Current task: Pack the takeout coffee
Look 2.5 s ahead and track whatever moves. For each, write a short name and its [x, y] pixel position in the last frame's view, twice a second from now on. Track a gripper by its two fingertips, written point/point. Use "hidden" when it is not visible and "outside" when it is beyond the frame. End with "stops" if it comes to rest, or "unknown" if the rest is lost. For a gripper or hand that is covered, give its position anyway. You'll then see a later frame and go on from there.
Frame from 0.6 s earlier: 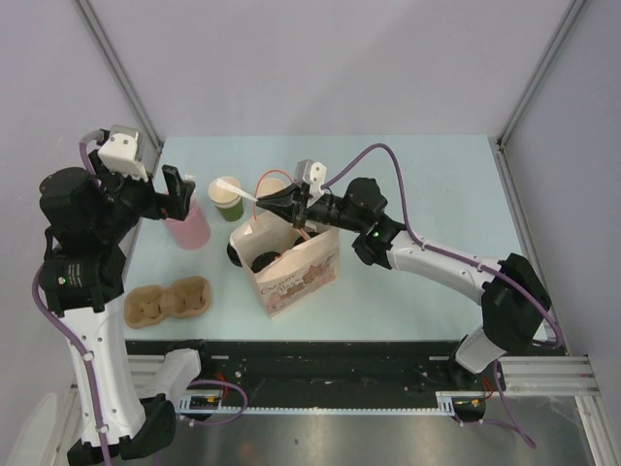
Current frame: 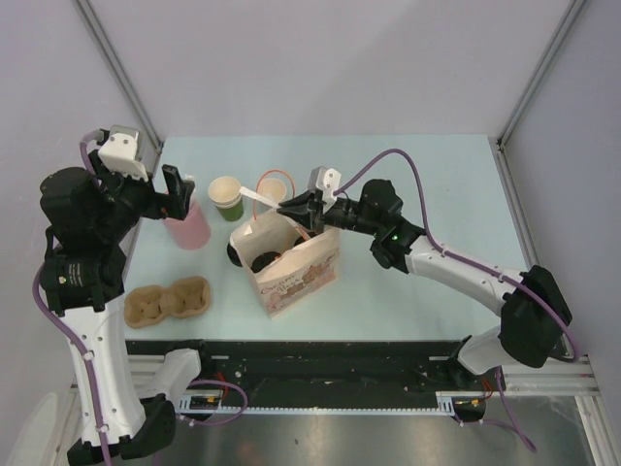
white wrapped straw: [265, 201] [291, 217] stops
robot's left gripper: [148, 172]/[191, 181] [147, 171]/[190, 180] [171, 223]/[207, 230] [183, 245]/[216, 252] [191, 243]/[223, 246] [189, 233]/[221, 234]
robot's right gripper: [278, 208]/[279, 205] [283, 221]/[292, 193] [383, 181]/[418, 165] [439, 242]/[472, 249] [448, 247]/[479, 259] [448, 243]/[479, 255]

